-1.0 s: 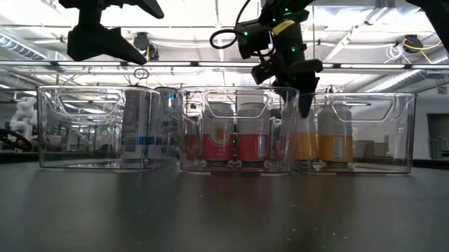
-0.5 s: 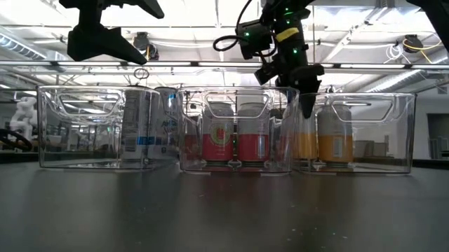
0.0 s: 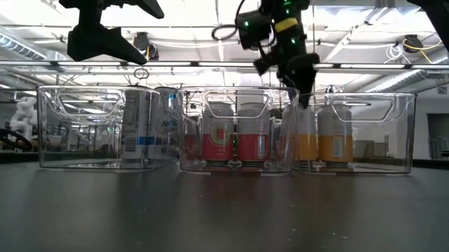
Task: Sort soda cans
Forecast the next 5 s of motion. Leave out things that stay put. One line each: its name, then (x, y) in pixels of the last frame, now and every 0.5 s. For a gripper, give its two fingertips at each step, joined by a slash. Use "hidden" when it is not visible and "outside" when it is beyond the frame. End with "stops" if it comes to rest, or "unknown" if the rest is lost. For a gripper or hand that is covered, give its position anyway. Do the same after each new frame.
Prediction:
robot's left gripper: (146, 61)/(161, 16) (144, 62)/(158, 16) (147, 67)/(136, 43) (154, 48)/(139, 21) (147, 3)/outside (129, 27)/outside (116, 49)/(100, 27) (116, 61)/(96, 42) stops
robot's right gripper: (306, 111)/(299, 109) (288, 39)/(291, 49) outside (402, 30)/(383, 56) (380, 16)/(356, 45) (373, 40)/(356, 65) (382, 56)/(365, 82) (385, 79)/(370, 100) (383, 75)/(368, 96) (363, 56)/(350, 77) (360, 59)/(343, 77)

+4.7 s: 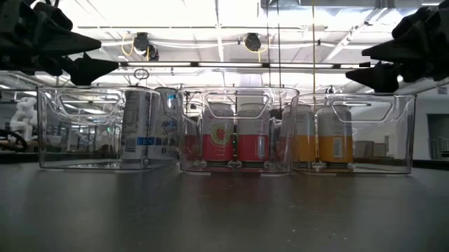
robot's right gripper: (360, 53)/(346, 73) (358, 61)/(342, 78) stops

